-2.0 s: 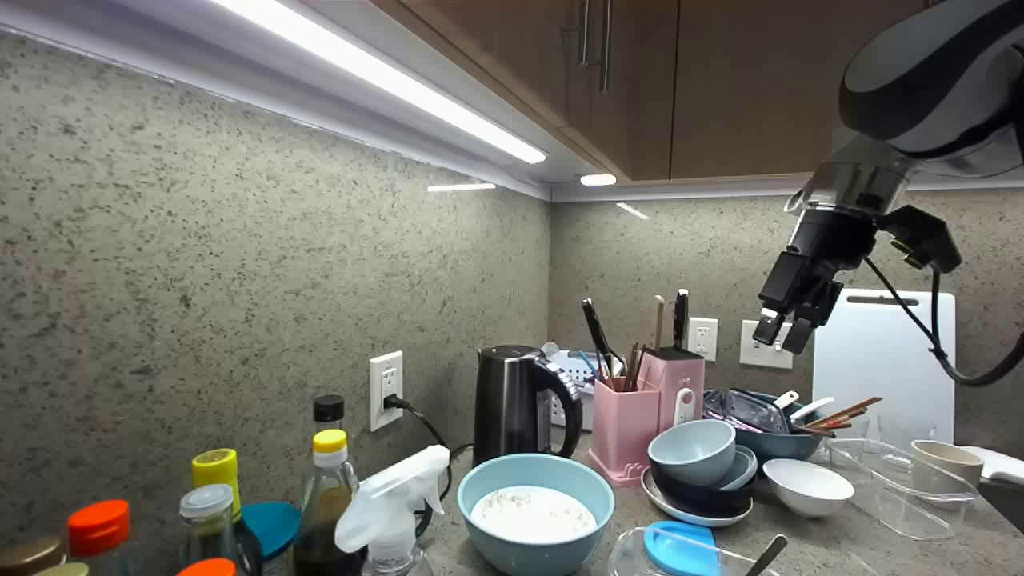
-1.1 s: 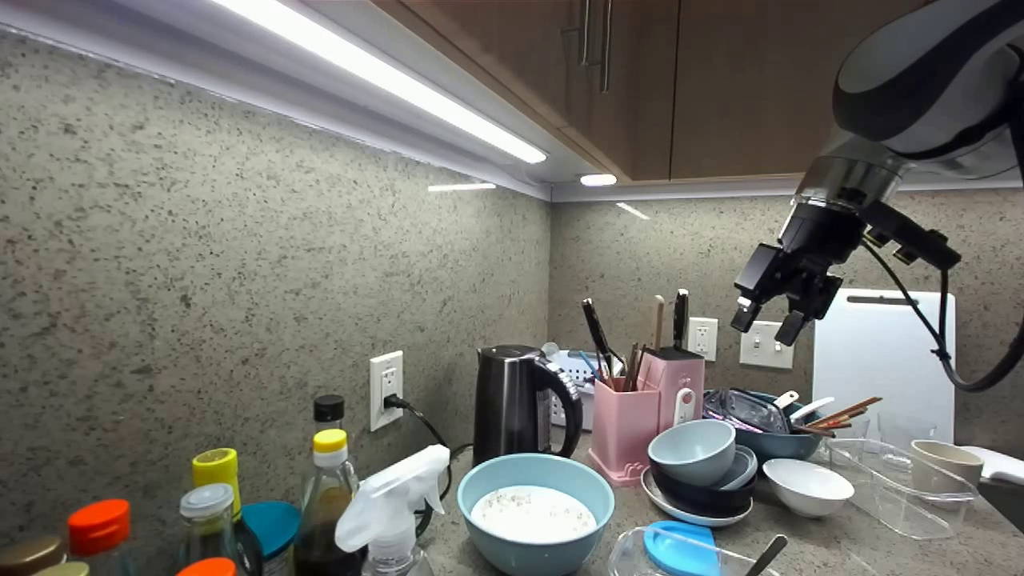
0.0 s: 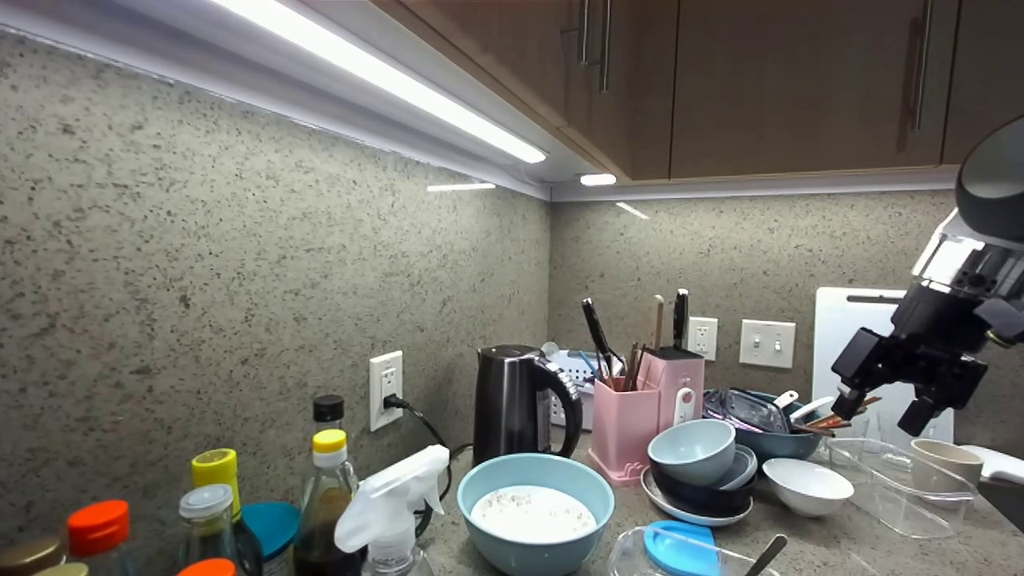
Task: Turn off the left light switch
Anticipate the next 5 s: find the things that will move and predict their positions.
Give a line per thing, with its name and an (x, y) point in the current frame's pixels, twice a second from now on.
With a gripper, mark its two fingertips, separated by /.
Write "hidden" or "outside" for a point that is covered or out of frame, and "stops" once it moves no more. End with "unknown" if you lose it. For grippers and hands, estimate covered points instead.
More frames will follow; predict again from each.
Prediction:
gripper: (904, 432)/(842, 418) (872, 357)/(807, 337) (870, 341)/(806, 322) (867, 334)/(807, 314) (863, 332)/(806, 315) (873, 377)/(815, 364) (874, 387)/(817, 373) (854, 372)/(801, 365) (847, 358)/(797, 353) (828, 346)/(786, 352) (820, 349)/(780, 356)

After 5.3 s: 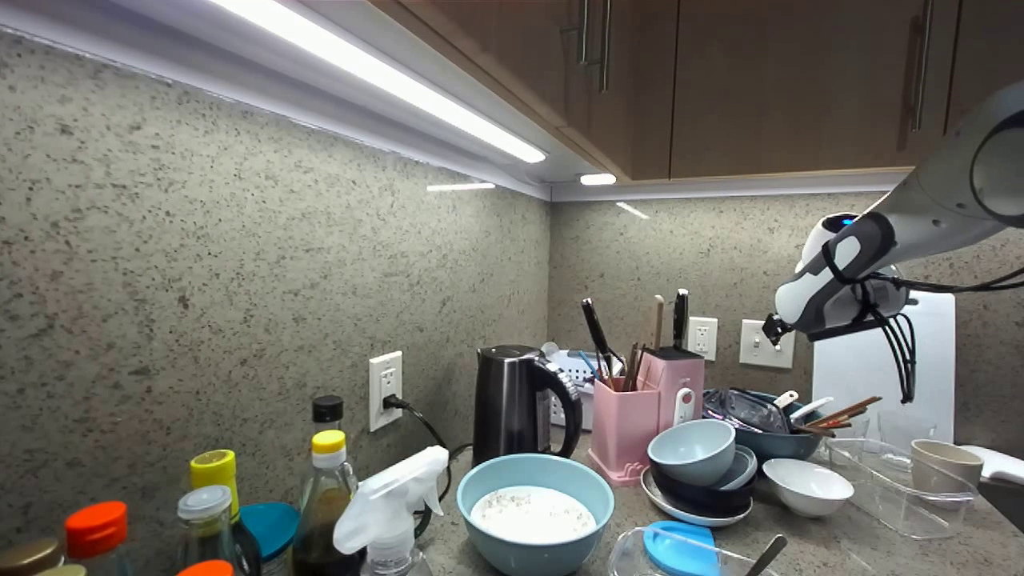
gripper: (813, 333)/(774, 342) (789, 320)/(753, 331) (772, 325)/(737, 335) (762, 328)/(728, 338) (760, 331)/(726, 341) (764, 329)/(731, 339) (758, 333)/(729, 345) (760, 335)/(731, 348) (785, 345)/(754, 357) (771, 339)/(742, 353) (747, 333)/(720, 348)

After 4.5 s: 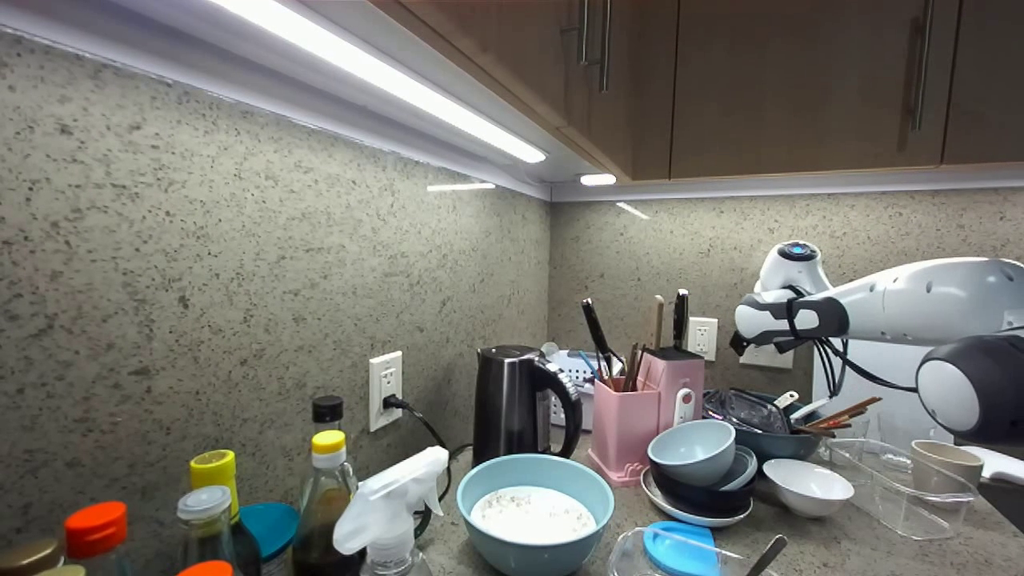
gripper: (768, 338)/(739, 352) (747, 334)/(720, 348) (745, 333)/(723, 351) (748, 334)/(725, 352) (764, 335)/(741, 353) (756, 335)/(734, 353) (749, 340)/(729, 358) (753, 341)/(732, 359) (753, 342)/(733, 360) (752, 336)/(731, 354) (755, 334)/(735, 353)

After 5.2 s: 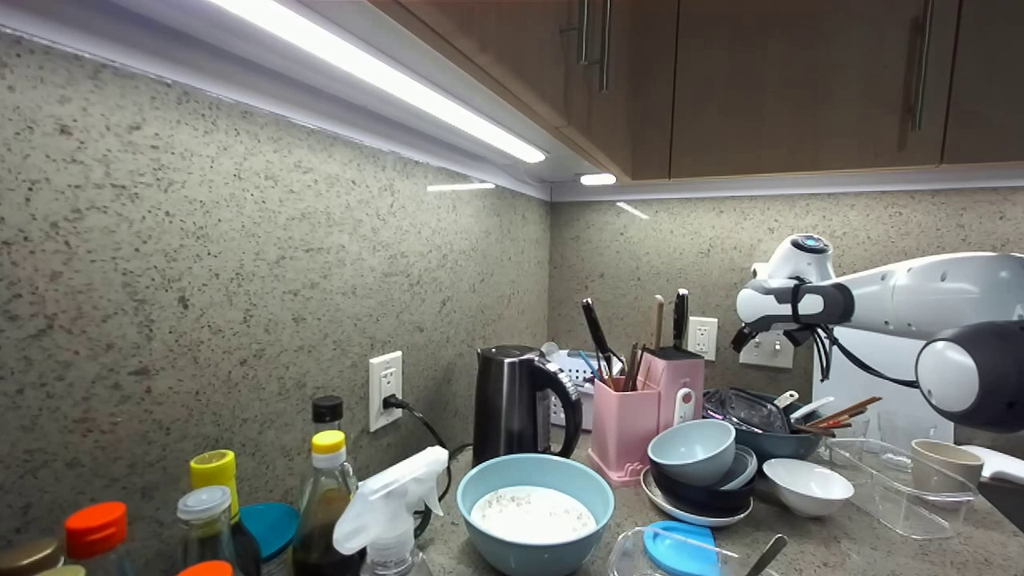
gripper: (758, 331)/(737, 349) (761, 341)/(740, 359) (758, 337)/(737, 355) (753, 328)/(733, 346) (751, 335)/(735, 354) (749, 337)/(736, 356) (779, 335)/(757, 353) (774, 326)/(750, 346) (765, 338)/(743, 357) (766, 360)/(744, 378) (761, 336)/(738, 352)

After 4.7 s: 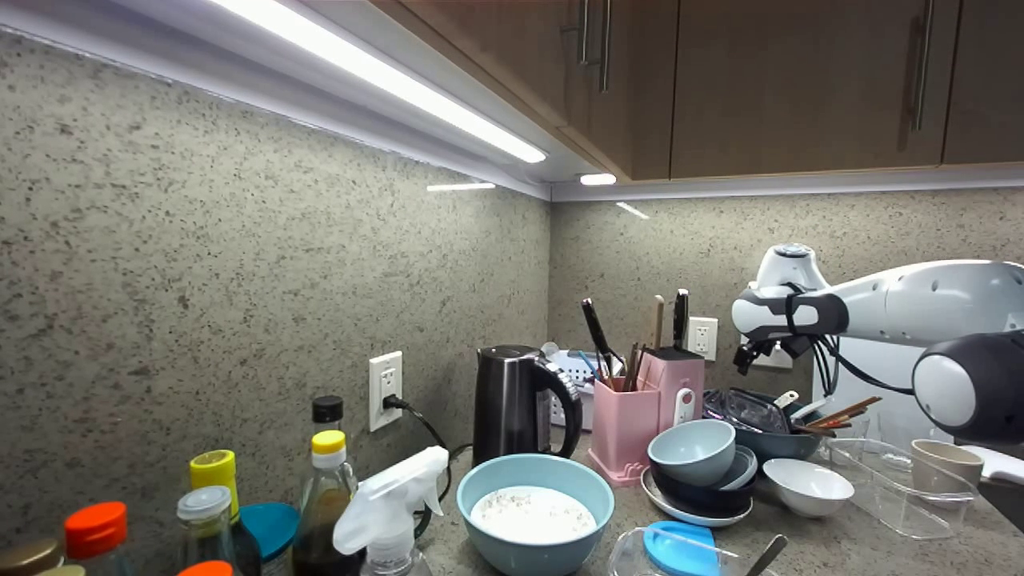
gripper: (765, 354)/(743, 372) (761, 330)/(738, 347) (762, 332)/(741, 350) (763, 332)/(742, 352) (758, 338)/(738, 357) (754, 327)/(735, 349) (758, 329)/(743, 355) (764, 340)/(753, 368) (757, 349)/(748, 377) (742, 319)/(731, 347) (746, 304)/(735, 332)

